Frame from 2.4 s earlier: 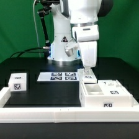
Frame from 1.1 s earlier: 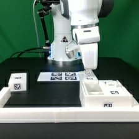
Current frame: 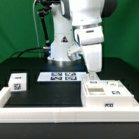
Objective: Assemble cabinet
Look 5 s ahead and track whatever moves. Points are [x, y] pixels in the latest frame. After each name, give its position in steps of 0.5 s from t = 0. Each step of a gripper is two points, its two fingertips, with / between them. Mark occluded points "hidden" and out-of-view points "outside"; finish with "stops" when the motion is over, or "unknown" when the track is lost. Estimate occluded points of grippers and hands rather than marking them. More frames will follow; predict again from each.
white cabinet door with handle: [92, 80] [93, 82] [94, 84] [97, 87] [97, 88] stops
gripper: [92, 77]/[92, 77] [92, 79]/[92, 78] [94, 81]/[94, 80] [96, 84]/[96, 83] [97, 85]/[97, 85] [97, 87]/[95, 83] [84, 80]/[84, 75] [77, 73]/[82, 71] [76, 73]/[82, 71] [74, 73]/[81, 71] [70, 75]/[88, 72]

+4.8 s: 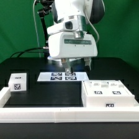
gripper: [71, 74]/[86, 72] [68, 75]/[89, 72] [72, 77]/[97, 73] [84, 79]/[109, 76] [85, 79]/[110, 77] [90, 83]/[115, 81] [89, 86]/[113, 84] [83, 90]/[108, 89] [82, 94]/[107, 93] [84, 94]/[108, 93] [90, 94]/[107, 93]

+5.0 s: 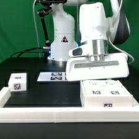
white cabinet door with handle: [95, 88] [95, 87] [94, 86] [96, 82] [97, 80] [98, 81] [99, 84] [100, 89] stops
white cabinet body: [106, 94] [105, 93] [105, 92] [107, 86] [107, 84] [107, 84] [108, 85] [109, 87] stops
gripper: [90, 94]/[107, 93] [97, 94]/[98, 94] [99, 91]/[99, 90] [103, 72]/[103, 72] [108, 62]/[108, 62] [108, 60]/[108, 60] [108, 59]/[108, 59] [113, 57]/[113, 57] [102, 60]/[116, 58] [56, 64]/[81, 61] [46, 66]/[72, 62]

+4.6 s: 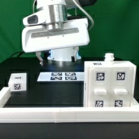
white cabinet top block: [18, 82] [18, 82] [18, 82] [18, 82] [18, 82] [18, 82] [17, 82] [16, 82] [17, 79] [26, 62] [49, 50]
gripper: [49, 65]/[74, 62] [46, 66]/[71, 63] [16, 69]/[41, 66] [11, 71]/[35, 68] [7, 76]/[30, 72] [3, 78]/[25, 76] [4, 80]/[26, 78] [8, 81]/[23, 80] [8, 81]/[23, 80] [15, 62]/[31, 60] [45, 49]/[63, 48]

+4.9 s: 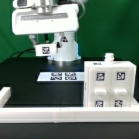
white cabinet top block: [46, 50] [61, 50] [74, 50] [86, 49] [99, 48] [109, 49] [111, 52] [112, 53] [112, 53] [110, 53] [108, 53]
gripper: [39, 49]/[57, 48] [64, 49]/[83, 47] [68, 48]/[87, 46] [88, 43]/[108, 41] [90, 45]/[111, 43] [95, 48]/[117, 45] [97, 50]/[120, 48] [98, 53]/[120, 51] [98, 53]/[121, 50] [98, 53]/[121, 50] [100, 53]/[122, 50]

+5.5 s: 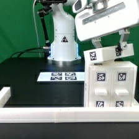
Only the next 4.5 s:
gripper: [103, 53]/[121, 50] [108, 53]/[118, 50] [111, 53]/[115, 51] [114, 52]/[111, 52] [116, 51]/[112, 50] [117, 41]/[114, 37] [113, 40]/[127, 33] [110, 41]/[138, 32] [107, 41]/[138, 32] [105, 41]/[135, 36]

